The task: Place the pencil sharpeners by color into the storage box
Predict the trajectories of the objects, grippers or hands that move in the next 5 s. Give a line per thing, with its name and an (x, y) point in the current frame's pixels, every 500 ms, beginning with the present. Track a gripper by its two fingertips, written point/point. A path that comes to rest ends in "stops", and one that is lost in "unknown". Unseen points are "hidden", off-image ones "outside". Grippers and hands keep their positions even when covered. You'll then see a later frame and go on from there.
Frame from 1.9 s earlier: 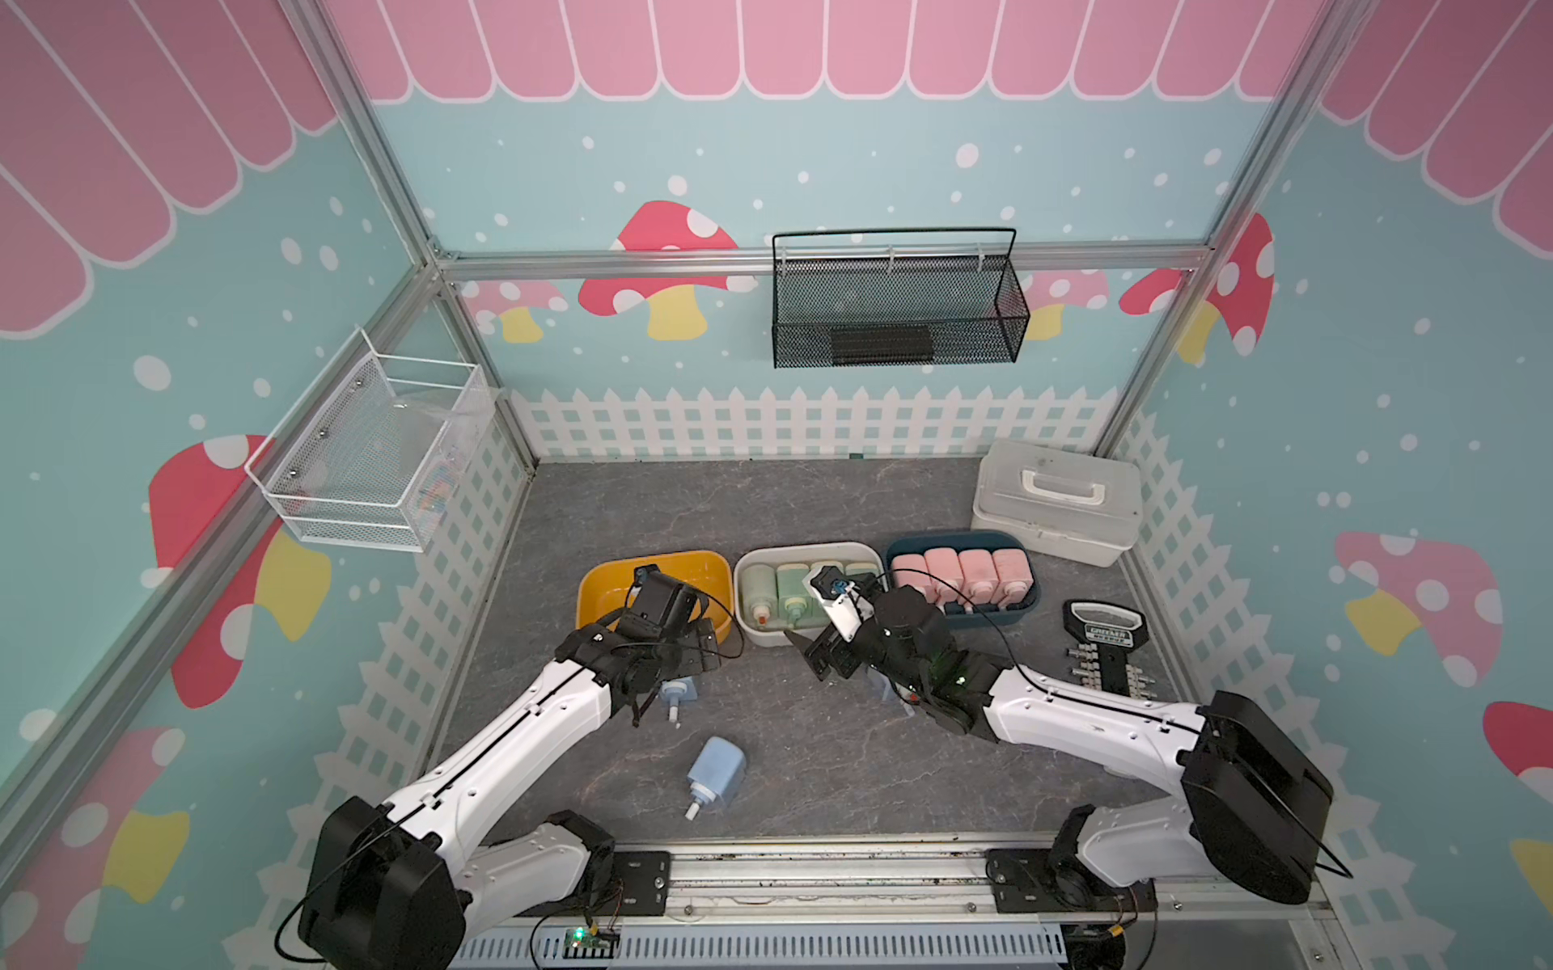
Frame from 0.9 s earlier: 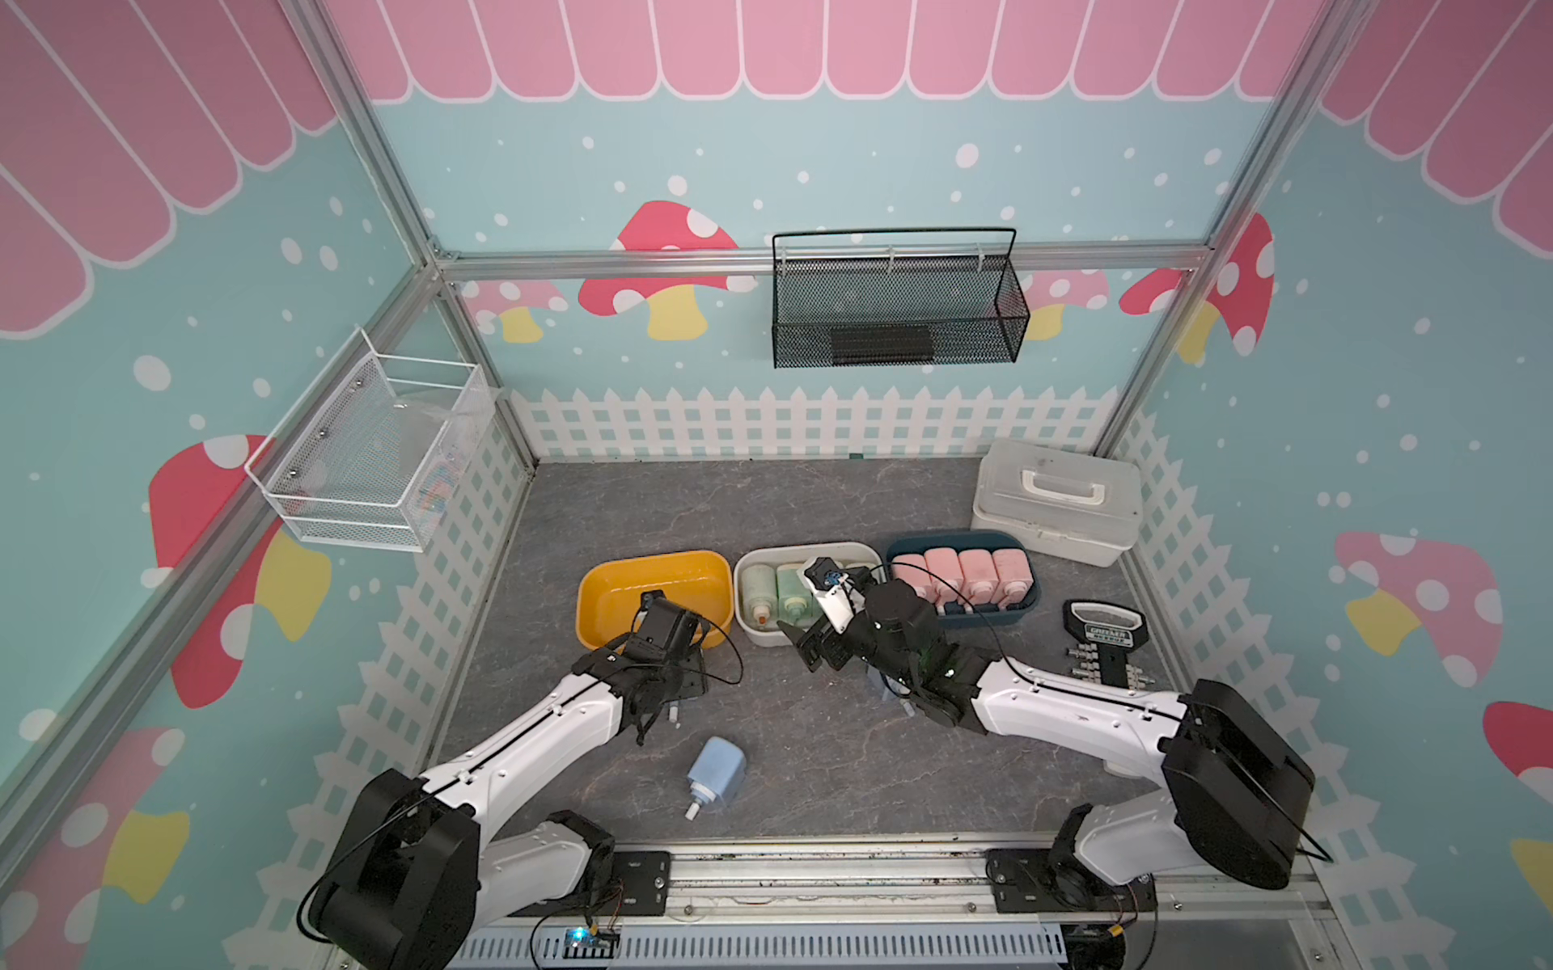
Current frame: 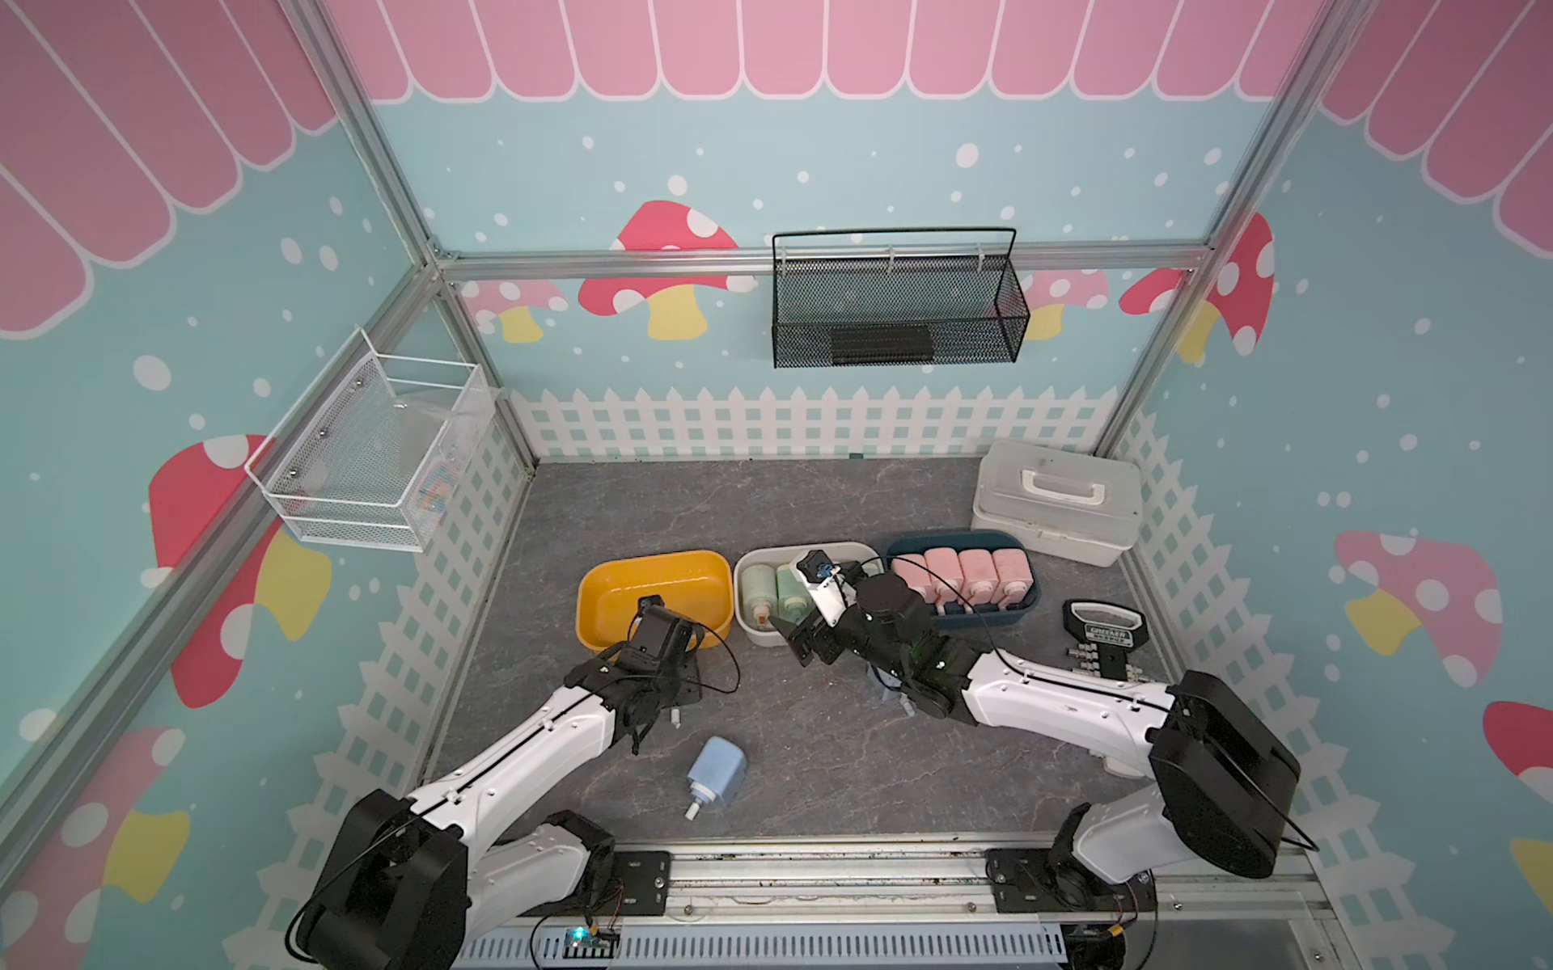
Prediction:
blue pencil sharpener: (677, 694) (679, 689) (683, 656) (684, 619) (692, 602) (704, 599) stops
robot's left gripper: (660, 679)/(693, 673) (658, 677)/(690, 668) (661, 655)/(694, 645) (661, 603)/(694, 593) (674, 585)/(705, 576) (690, 593)/(720, 585) (694, 598)/(723, 590) (696, 599)/(734, 589) (671, 585)/(725, 570) (659, 567)/(712, 553) (672, 564)/(723, 551)
robot's right gripper: (772, 617)/(817, 572) (752, 627)/(791, 579) (748, 641)/(783, 592) (731, 637)/(739, 621) (733, 617)/(735, 615) (757, 627)/(758, 625) (758, 624)/(766, 616) (758, 622)/(770, 610) (750, 630)/(780, 601) (751, 639)/(794, 595) (757, 647)/(799, 600)

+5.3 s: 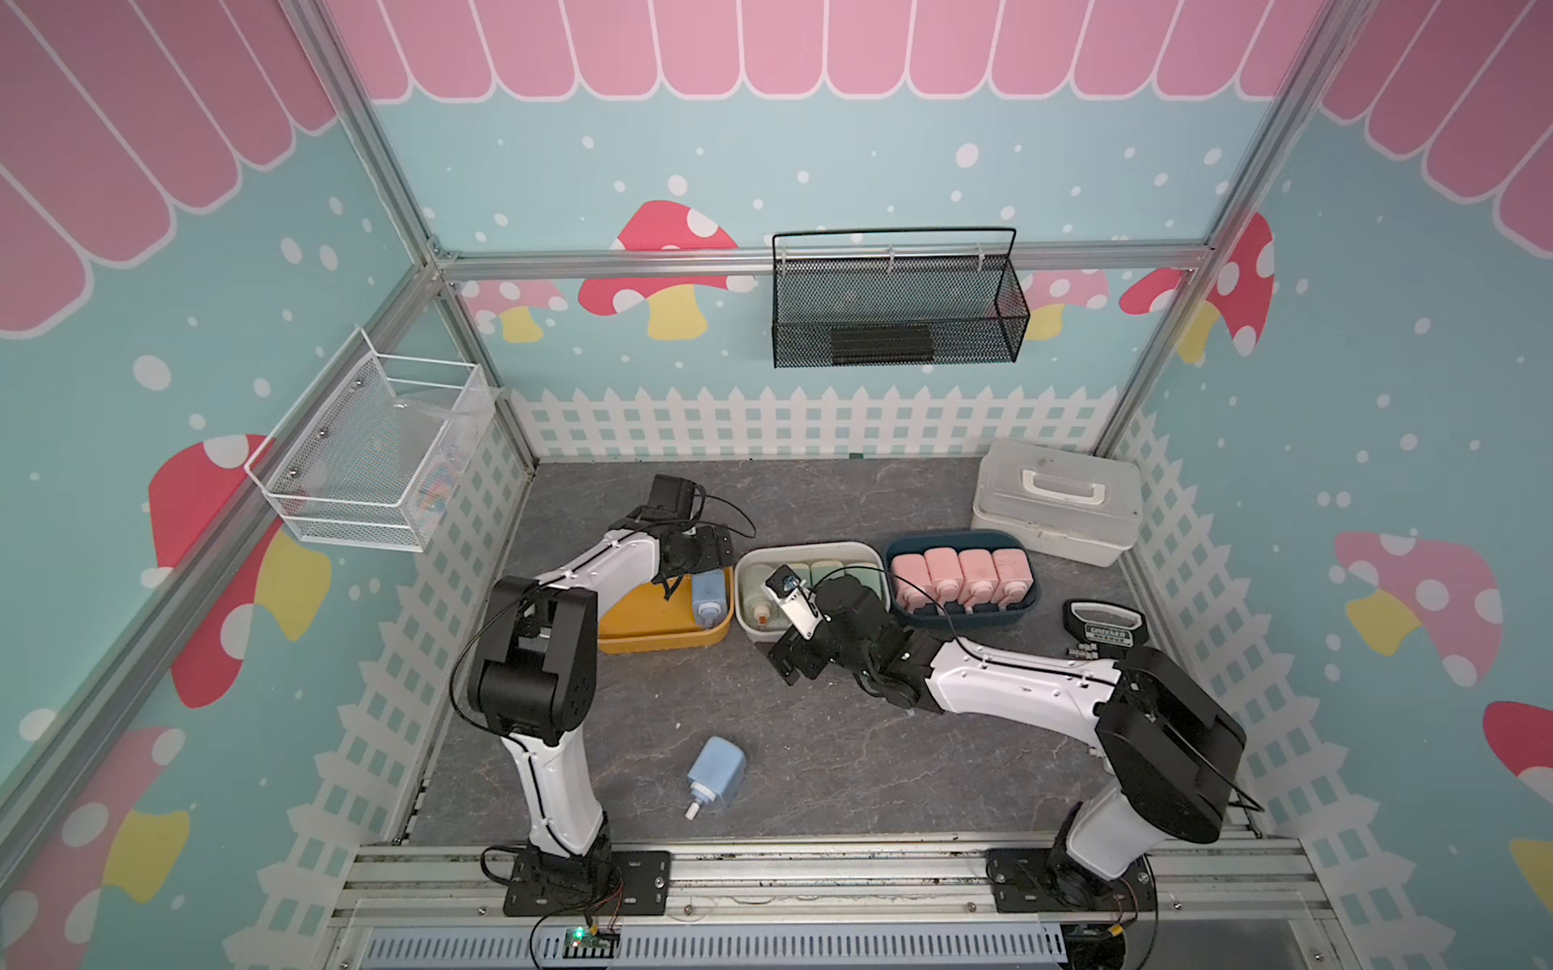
blue pencil sharpener: (716, 774) (716, 774) (716, 774) (716, 774) (716, 774) (716, 774) (716, 774) (716, 774) (716, 774) (711, 762) (704, 744)
robot's left gripper: (680, 564)/(730, 551) (674, 555)/(726, 543) (666, 561)/(721, 550) (670, 595)/(728, 582) (673, 682)/(735, 672) (694, 759)/(757, 765) (693, 769)/(755, 786) (691, 771)/(740, 784) (694, 773)/(730, 783) (692, 758)/(728, 764) (675, 712)/(712, 709)
robot's right gripper: (758, 644)/(800, 597) (763, 638)/(807, 594) (769, 643)/(813, 599) (768, 684)/(791, 622) (774, 700)/(785, 632) (772, 698)/(784, 630) (775, 695)/(789, 627) (775, 693)/(789, 625) (775, 692)/(790, 625) (774, 693)/(790, 626) (753, 662)/(782, 600)

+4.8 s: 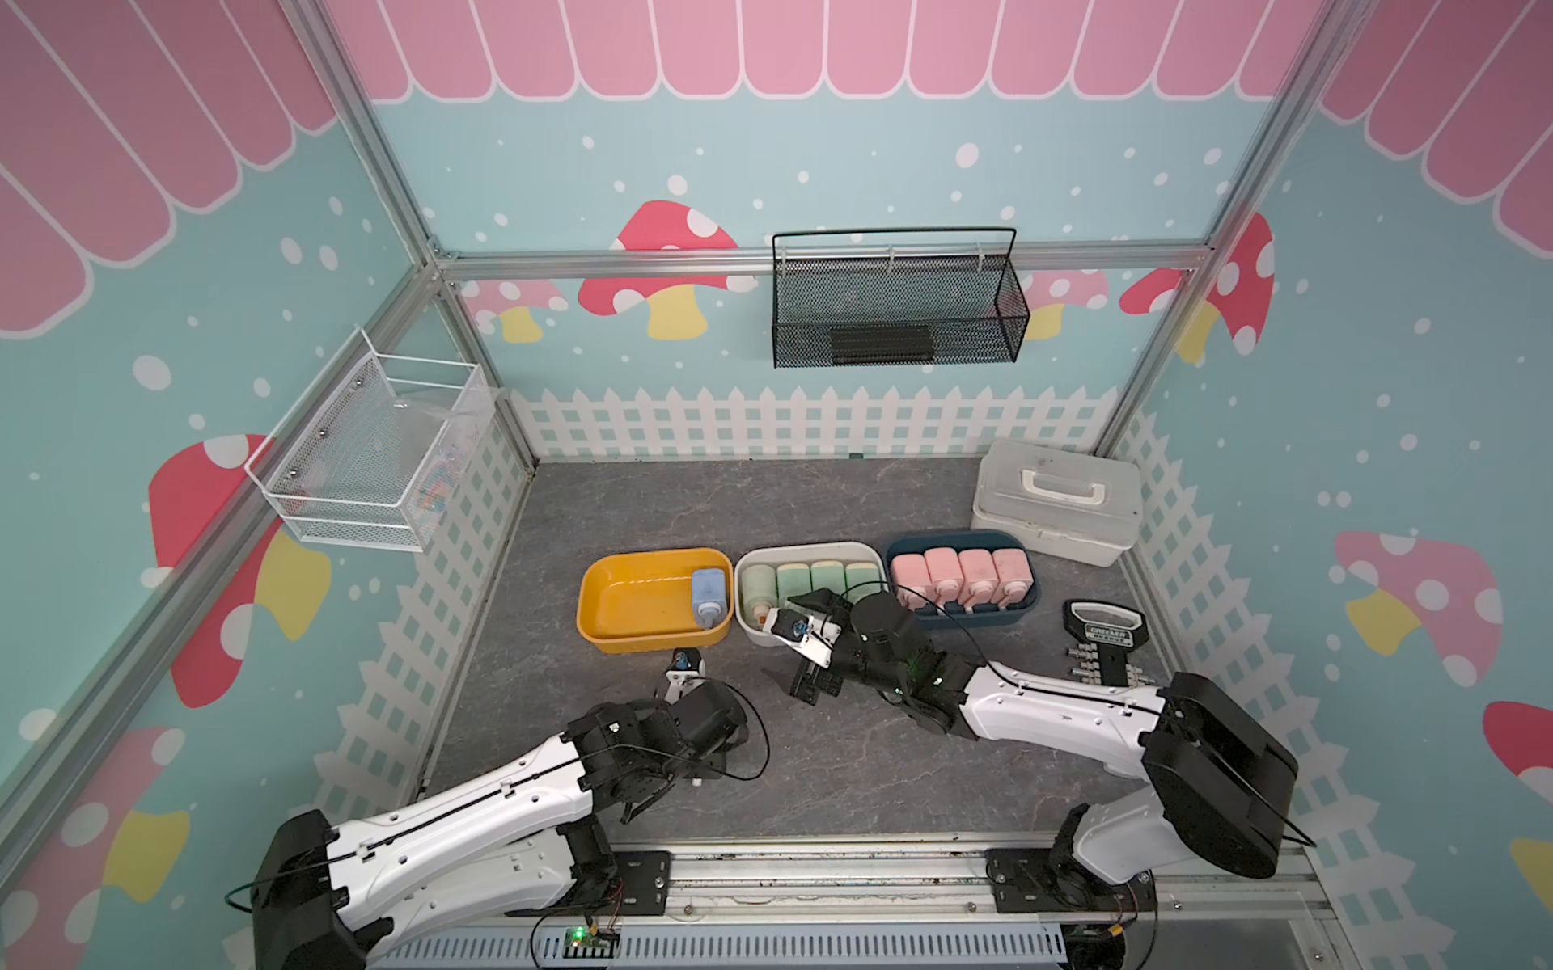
blue pencil sharpener: (704, 744) hidden (667, 606) stops
robot's left gripper: (684, 738)/(720, 738) (658, 671)/(694, 664) (640, 619)/(676, 612) (637, 600)/(671, 592) (652, 595)/(683, 587) (655, 595)/(686, 587) (656, 600)/(687, 593) (660, 606)/(690, 601) (653, 600)/(694, 593) (642, 597)/(696, 581) (661, 599)/(711, 580)
robot's right gripper: (765, 669)/(790, 604) (741, 645)/(776, 588) (738, 648)/(773, 592) (742, 648)/(780, 597) (750, 647)/(790, 599) (752, 649)/(793, 601) (754, 651)/(794, 603) (754, 651)/(795, 604) (756, 653)/(797, 606) (759, 648)/(801, 603) (813, 641)/(862, 602)

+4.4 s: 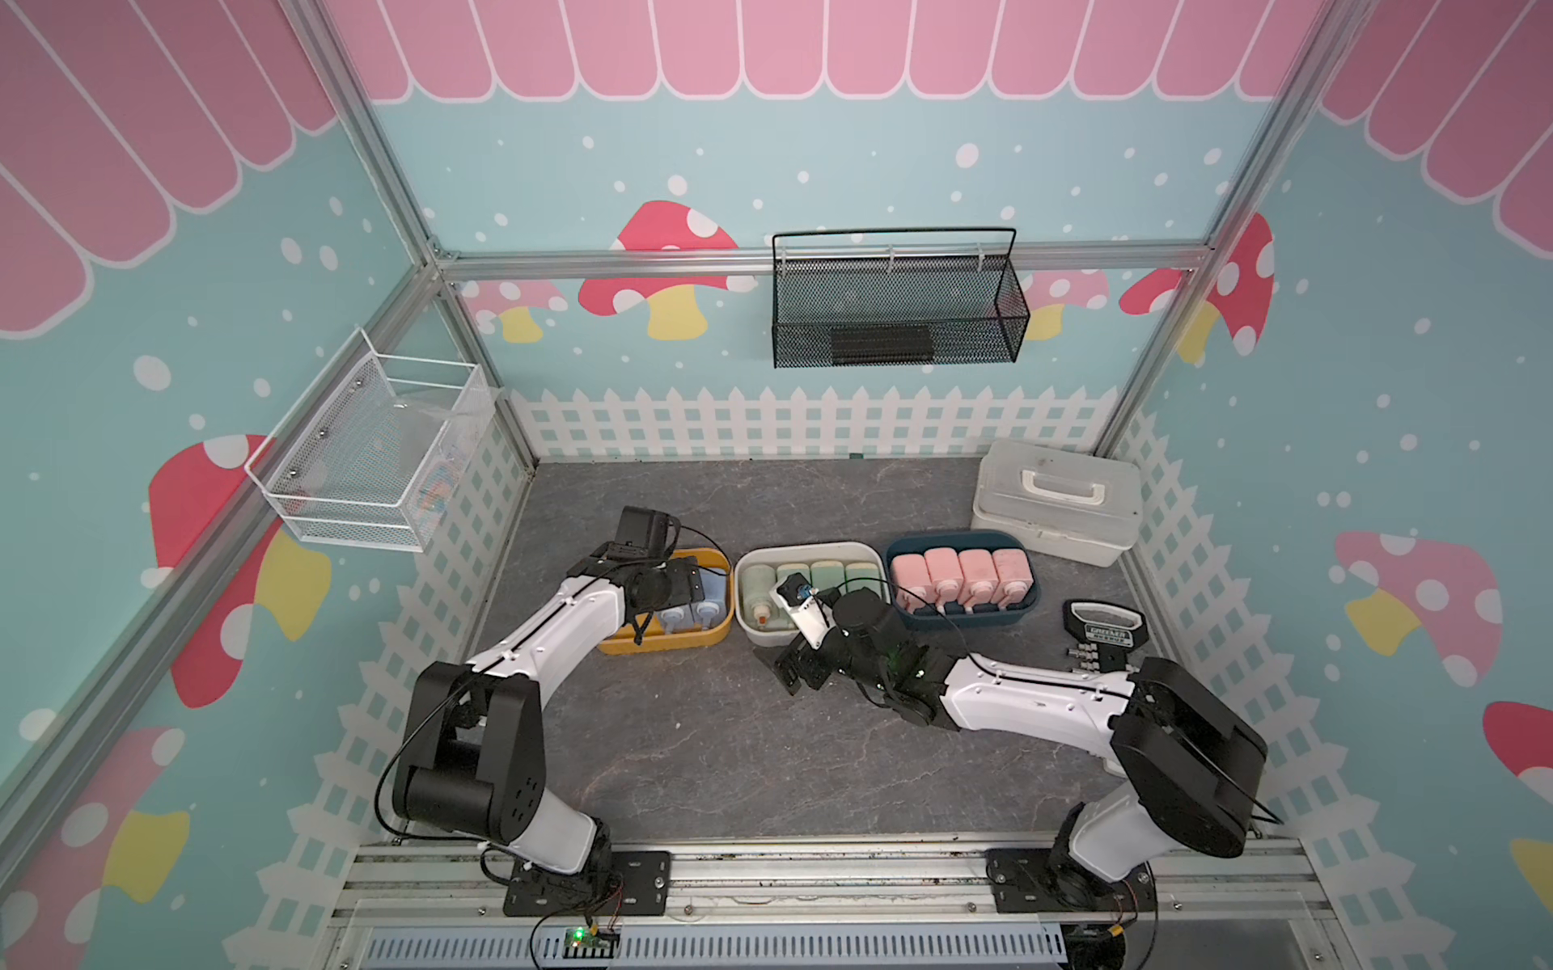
blue pencil sharpener: hidden hidden hidden (895, 679) (895, 679) (895, 680) (886, 686) (855, 693) (837, 688) stops
robot's left gripper: (645, 594)/(695, 583) (657, 599)/(709, 580) (663, 600)/(713, 581) (644, 595)/(697, 576) (692, 595)/(749, 587) (707, 604)/(764, 599) (729, 618)/(785, 623) (758, 642)/(810, 667) (775, 670)/(824, 711) (799, 667)/(846, 710) (813, 663)/(856, 704)
robot's right gripper: (757, 651)/(798, 605) (796, 644)/(844, 603) (860, 641)/(914, 610) (860, 649)/(908, 621) (862, 652)/(897, 632) (869, 659)/(898, 645) (871, 660)/(903, 651) (842, 662)/(876, 666) (830, 656)/(862, 669) stops

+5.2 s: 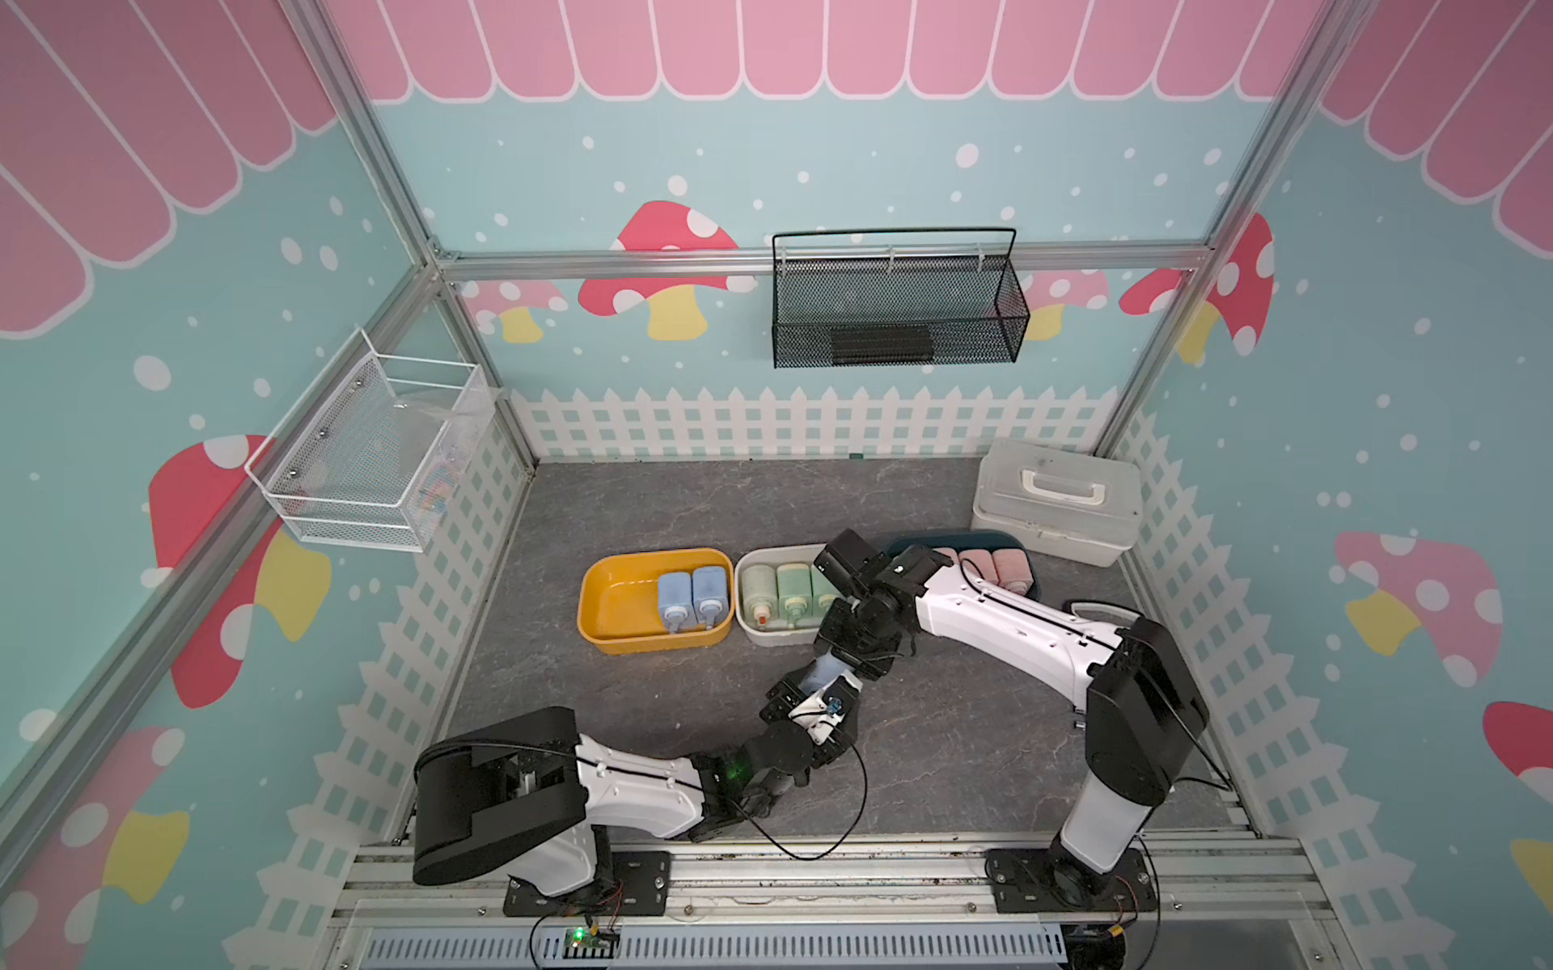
blue pencil sharpener: (827, 679) (809, 669) (791, 660) (762, 643) (689, 594) (645, 572) (624, 566) (624, 573) (628, 582) (630, 592) (631, 602)
robot's left gripper: (818, 666)/(857, 703) (823, 671)/(849, 697) (815, 672)/(842, 696) (750, 639)/(784, 651) (673, 597)/(708, 598) (627, 572)/(661, 569) (615, 562)/(648, 561) (606, 573)/(639, 572) (617, 582)/(648, 582) stops
robot's right gripper: (822, 653)/(852, 670) (822, 655)/(853, 673) (800, 636)/(856, 665) (796, 589)/(853, 590) (782, 586)/(833, 562) (789, 583)/(840, 550) (798, 585)/(849, 549) (801, 589)/(852, 554) stops

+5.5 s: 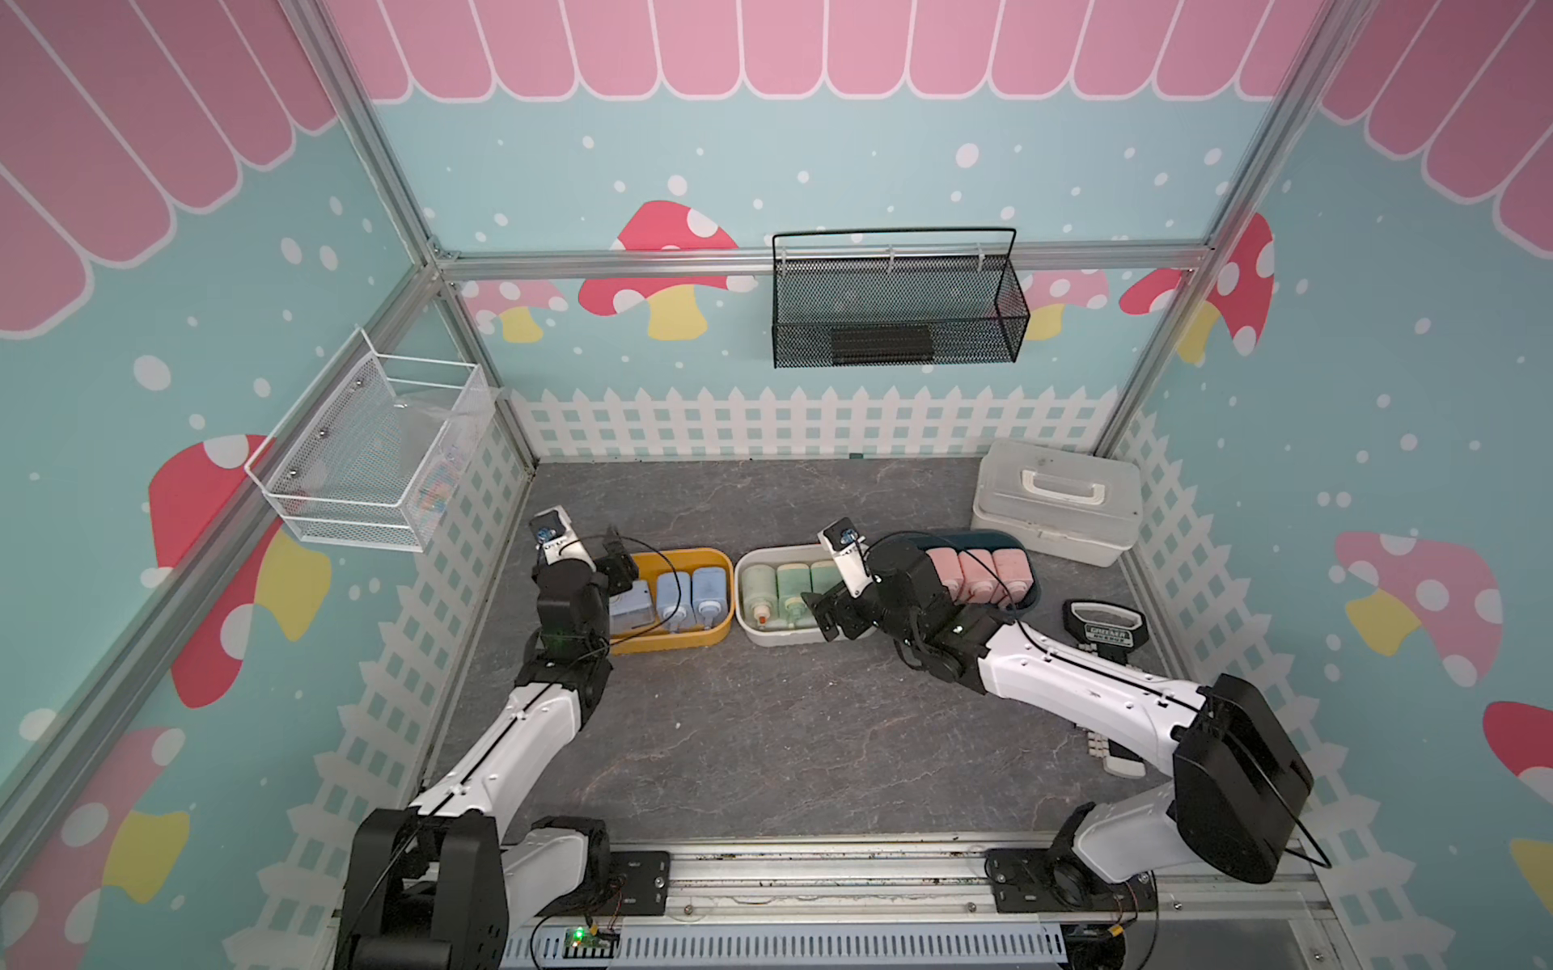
blue pencil sharpener: (628, 606) (626, 606) (625, 606) (624, 606) (624, 606) (624, 606) (624, 606) (626, 606) (626, 599) (635, 580) (672, 570)
robot's left gripper: (568, 548)/(615, 531) (586, 607)/(641, 579) (542, 600)/(590, 557) (532, 611)/(574, 570) (571, 573)/(626, 578) (585, 565)/(621, 598) (595, 588)/(621, 620) (597, 598)/(619, 625) (611, 596)/(626, 619) (604, 567)/(621, 593) (659, 555)/(673, 589)
robot's right gripper: (805, 595)/(856, 559) (800, 596)/(848, 555) (740, 593)/(754, 528) (653, 584)/(645, 525) (709, 629)/(704, 570) (745, 613)/(745, 549) (756, 603)/(759, 540) (760, 604)/(762, 544) (758, 605)/(760, 546) (752, 604)/(756, 545) (745, 599)/(756, 541)

